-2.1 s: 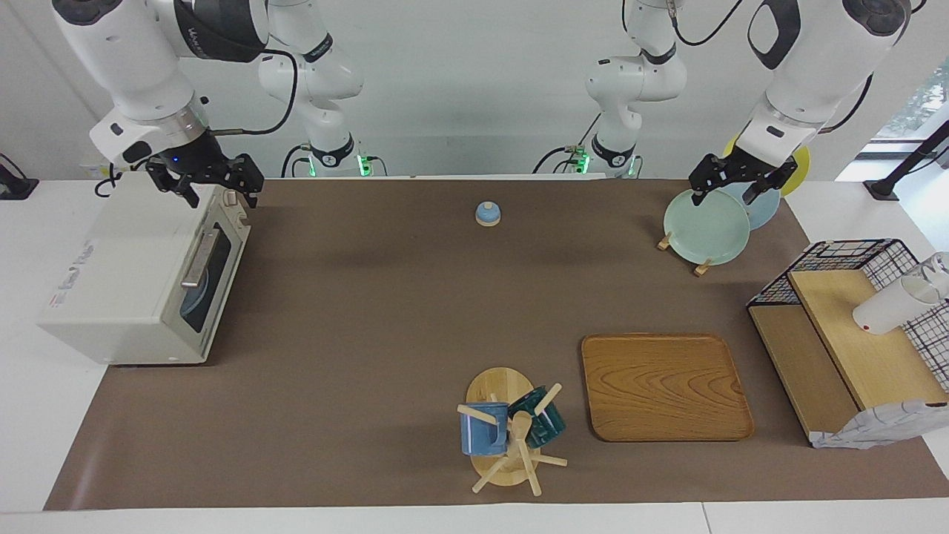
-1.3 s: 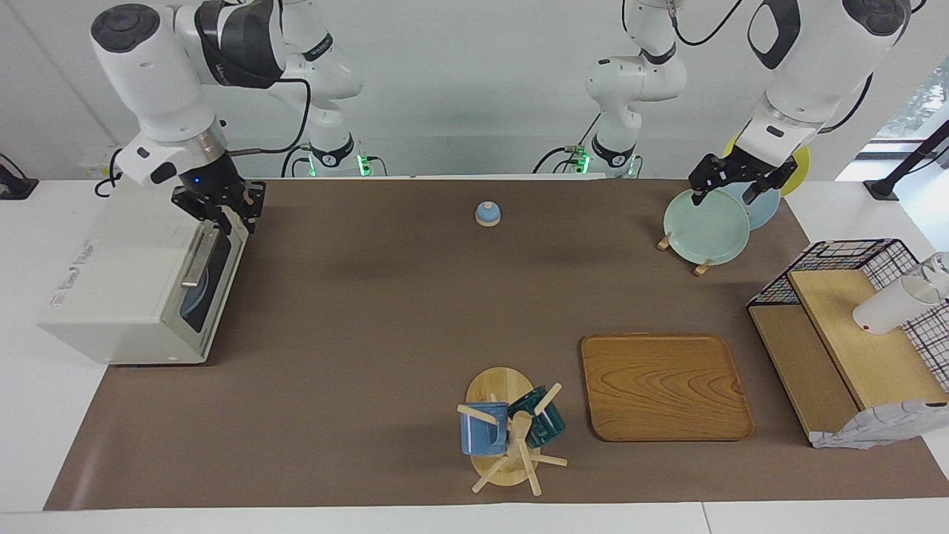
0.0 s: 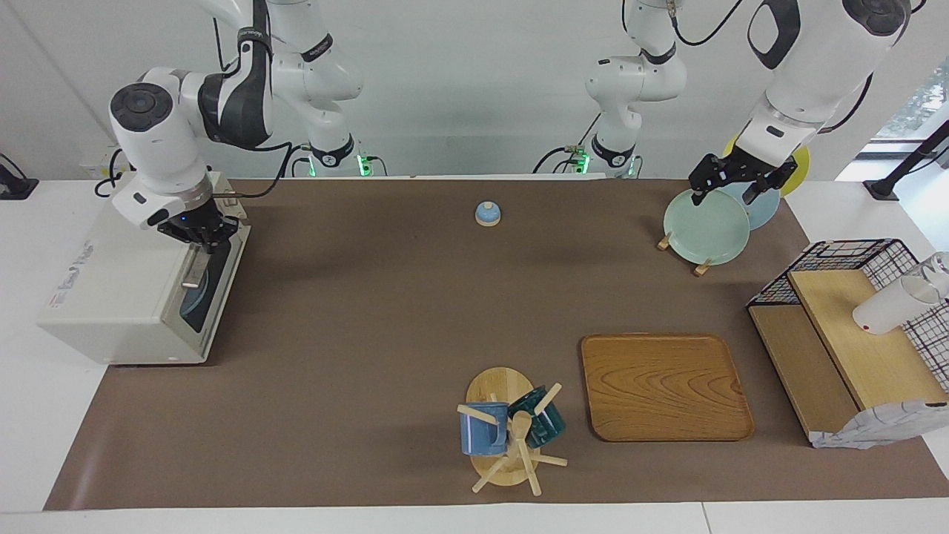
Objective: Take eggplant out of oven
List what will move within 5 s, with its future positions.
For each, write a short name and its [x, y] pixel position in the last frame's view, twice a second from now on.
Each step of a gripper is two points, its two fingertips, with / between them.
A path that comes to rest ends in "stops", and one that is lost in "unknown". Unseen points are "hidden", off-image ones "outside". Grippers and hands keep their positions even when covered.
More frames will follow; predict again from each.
oven door: [212, 280] [235, 287] [253, 297] stops
light blue plate: [206, 292] [206, 292] [208, 292] [211, 292] [214, 292] [214, 292] [235, 293] [340, 291] [478, 288] stops
dark eggplant: hidden hidden [199, 286] [199, 286] [199, 286] [199, 286] [220, 292] [325, 290] [464, 285] [483, 291] [485, 292]
robot's left gripper: [699, 201]/[747, 199] [699, 201]/[747, 199] [699, 201]/[747, 199] [699, 201]/[747, 199] [699, 201]/[747, 199] [699, 201]/[747, 199] [699, 201]/[747, 199] [699, 201]/[747, 199] [699, 201]/[747, 199] [719, 205]/[736, 204] [700, 210]/[718, 210]
robot's right gripper: [209, 250]/[210, 250] [264, 274]/[264, 274] [300, 316]/[301, 316] [318, 304]/[320, 304] [246, 286]/[268, 287] [246, 294]/[259, 294] [286, 279]/[287, 279] [448, 255]/[449, 255] [521, 282]/[522, 282] [504, 278]/[518, 278] [369, 293]/[376, 293]

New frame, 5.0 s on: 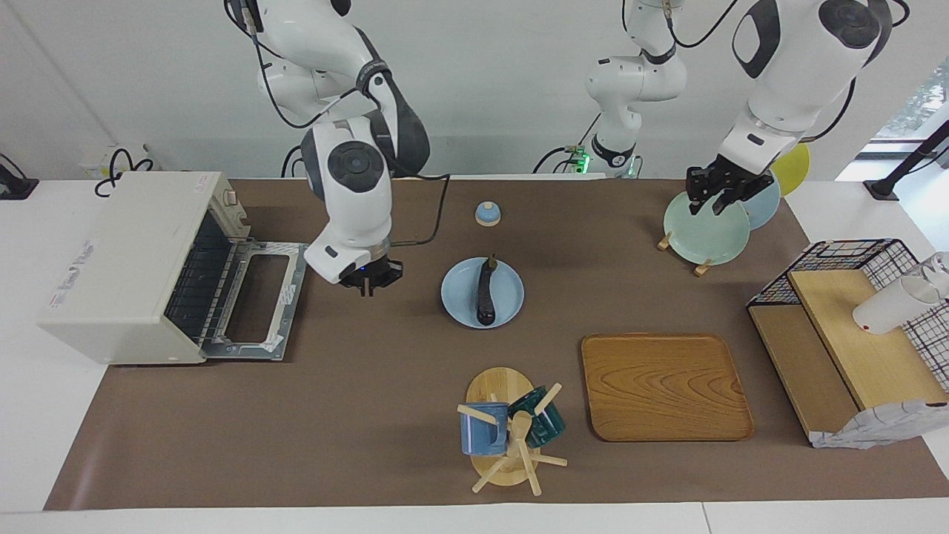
oven door: [258, 300] [258, 300] [258, 300] [258, 300] [258, 300] [258, 300] [258, 300] [258, 300] [256, 298] [247, 293] [230, 285]
dark eggplant: [485, 292] [483, 292] [483, 292] [483, 292] [483, 293] [509, 298] [591, 319] [666, 359] [673, 380] stops
robot's left gripper: [696, 211]/[716, 210] [570, 228]/[614, 233] [481, 264]/[520, 272] [463, 277]/[500, 286] [473, 283]/[488, 286] [486, 287]/[496, 289] [599, 309]/[610, 310] [661, 348]/[672, 348] [662, 365]/[675, 365] [669, 348]/[709, 347] [712, 250]/[759, 249]
robot's right gripper: [363, 294]/[369, 294] [309, 304]/[312, 304] [300, 299]/[304, 299] [301, 301]/[301, 301] [301, 301]/[301, 301] [300, 301]/[301, 301] [300, 302]/[300, 302] [300, 302]/[300, 302] [299, 302]/[300, 302] [288, 293]/[288, 293] [246, 276]/[246, 276]

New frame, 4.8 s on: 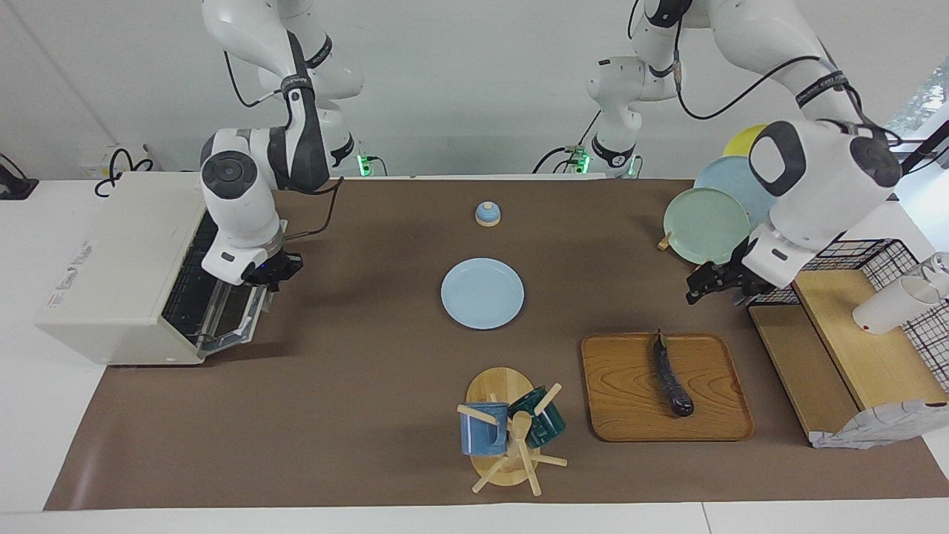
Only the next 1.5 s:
oven door: [239, 288] [221, 283] [212, 280] [212, 280]
robot's left gripper: [695, 301]/[737, 300] [718, 202]/[767, 201] [696, 200]/[742, 198] [698, 191]/[745, 189]
robot's right gripper: [272, 289]/[273, 289] [200, 265]/[201, 265] [197, 256]/[204, 255] [220, 228]/[253, 224]

